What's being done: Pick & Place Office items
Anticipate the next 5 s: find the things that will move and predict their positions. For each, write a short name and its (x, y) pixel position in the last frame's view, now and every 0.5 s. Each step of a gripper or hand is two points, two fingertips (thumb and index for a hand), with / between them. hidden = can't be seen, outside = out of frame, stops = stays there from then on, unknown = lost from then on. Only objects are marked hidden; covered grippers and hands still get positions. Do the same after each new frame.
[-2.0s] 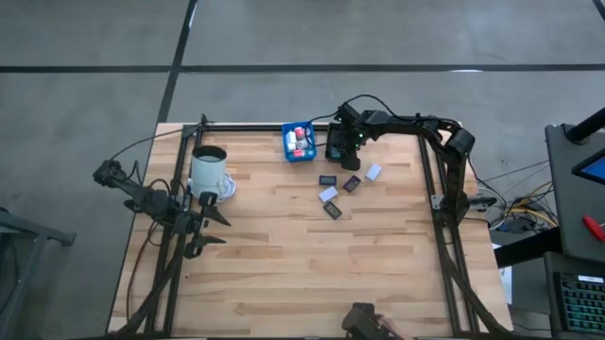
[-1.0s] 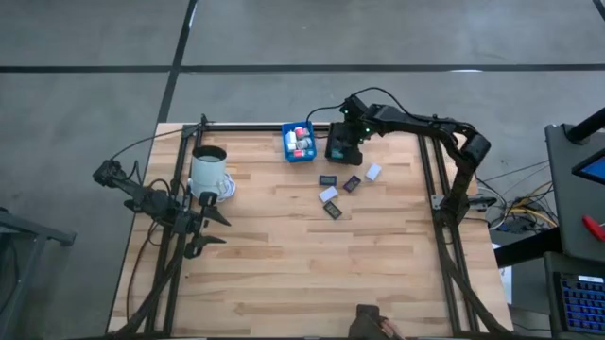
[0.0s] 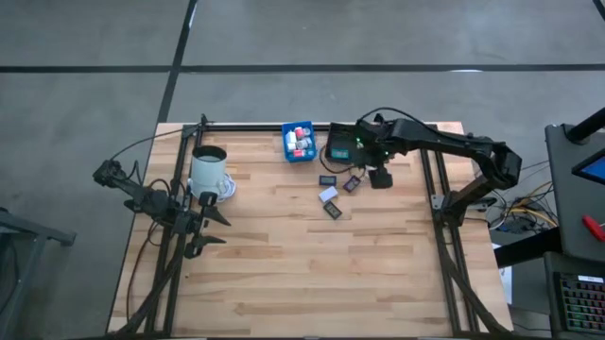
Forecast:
white small box: (373, 172) hidden hidden hidden hidden hidden hidden hidden hidden hidden (342, 143)
robot's right gripper: (370, 174)/(367, 160) (381, 181)/(374, 168) (377, 178)/(369, 167) (376, 179)/(368, 168) (375, 181)/(367, 169) (375, 180)/(368, 170) (375, 180)/(369, 172) (374, 179)/(369, 172) (375, 176)/(370, 169) (366, 165)/(364, 156) (348, 150)/(348, 141)

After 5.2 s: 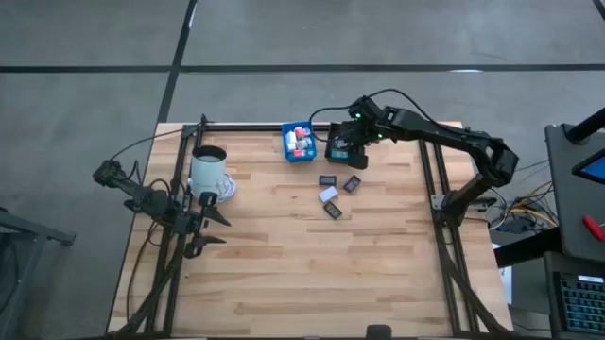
hand on the right: outside (388, 337)/(391, 330) (384, 335)/(388, 327) (383, 335)/(387, 327) (382, 335)/(386, 326) (380, 333)/(384, 324) (379, 331)/(382, 321) (380, 332)/(384, 322) outside outside outside
robot's right gripper: (343, 148)/(343, 139) (342, 147)/(343, 139) (341, 152)/(342, 145) (340, 155)/(341, 148) (340, 158)/(341, 151) (340, 158)/(341, 150) (340, 160)/(341, 147) (340, 159)/(341, 146) (342, 153)/(340, 138) (350, 172)/(345, 157) (353, 193)/(346, 178)

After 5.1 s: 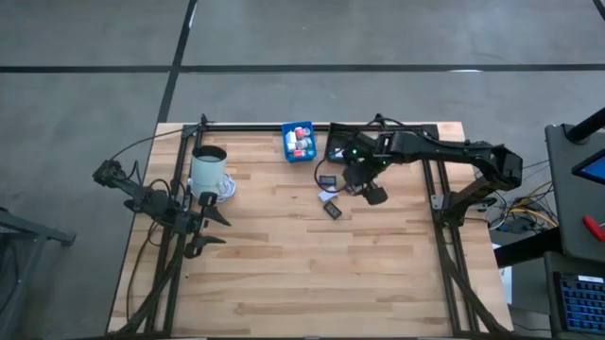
dark purple small box: (352, 184) hidden hidden (352, 184) (352, 184) (352, 184) (351, 184) (351, 183) (349, 172) (346, 153) (344, 138)
robot's right gripper: (354, 195)/(347, 181) (355, 195)/(347, 182) (354, 192)/(346, 179) (355, 194)/(347, 182) (353, 191)/(346, 180) (353, 189)/(347, 179) (353, 189)/(347, 180) (352, 188)/(348, 182) (352, 186)/(348, 180) (347, 175)/(344, 168) (342, 150)/(342, 142)

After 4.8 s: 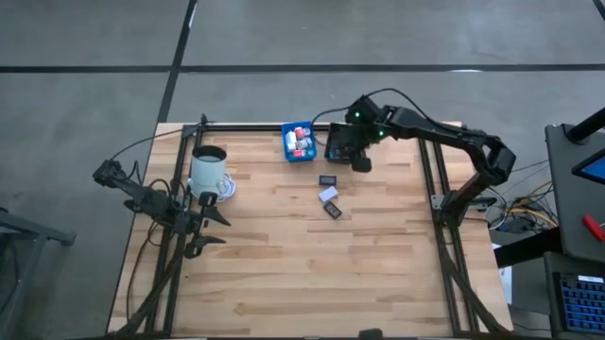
robot's right gripper: (341, 157)/(340, 149) (344, 141)/(345, 134) (342, 146)/(342, 140) (341, 153)/(342, 146) (341, 153)/(342, 147) (341, 154)/(342, 147) (340, 155)/(342, 145) (338, 147)/(339, 136) (332, 155)/(332, 142) (326, 169)/(325, 156) (325, 177)/(324, 163)

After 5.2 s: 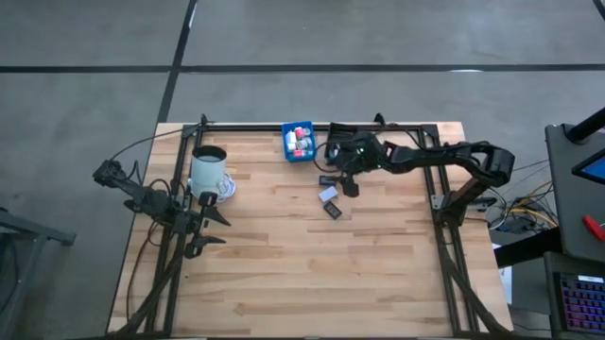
dark blue small box: (327, 180) (327, 180) (327, 180) (327, 180) (327, 180) (327, 180) (327, 180) (327, 180) (325, 180) (327, 185) (336, 197)
white small box: (328, 195) (328, 195) (328, 195) (329, 195) (329, 195) (330, 195) (330, 195) (330, 195) (330, 195) (331, 197) (332, 208)
robot's right gripper: (326, 179)/(326, 166) (330, 181)/(330, 168) (324, 183)/(324, 170) (321, 185)/(321, 174) (322, 186)/(322, 175) (323, 183)/(323, 171) (323, 180)/(324, 167) (324, 181)/(325, 169) (322, 179)/(323, 168) (324, 185)/(325, 175) (335, 203)/(335, 192)

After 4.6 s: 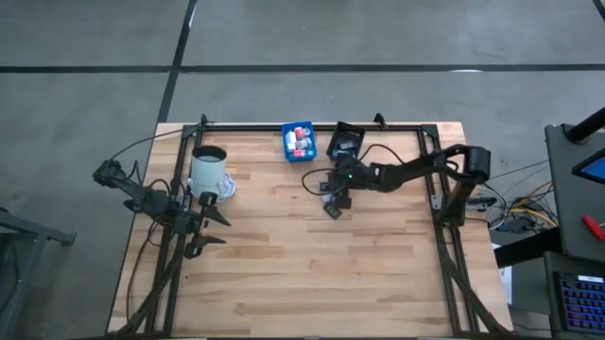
dark blue small box: (328, 187) (337, 199) (339, 198) (339, 198) (339, 199) (339, 199) (337, 199) (336, 199) (334, 198) (336, 189) (340, 177)
white small box: (331, 197) (333, 211) stops
robot's right gripper: (326, 188)/(327, 177) (335, 205)/(335, 194) (335, 190)/(336, 179) (337, 195)/(340, 184) (337, 196)/(340, 186) (336, 200)/(339, 188) (335, 203)/(338, 191) (335, 203)/(338, 191) (336, 202)/(338, 192) (335, 201)/(337, 192) (334, 192)/(336, 183)

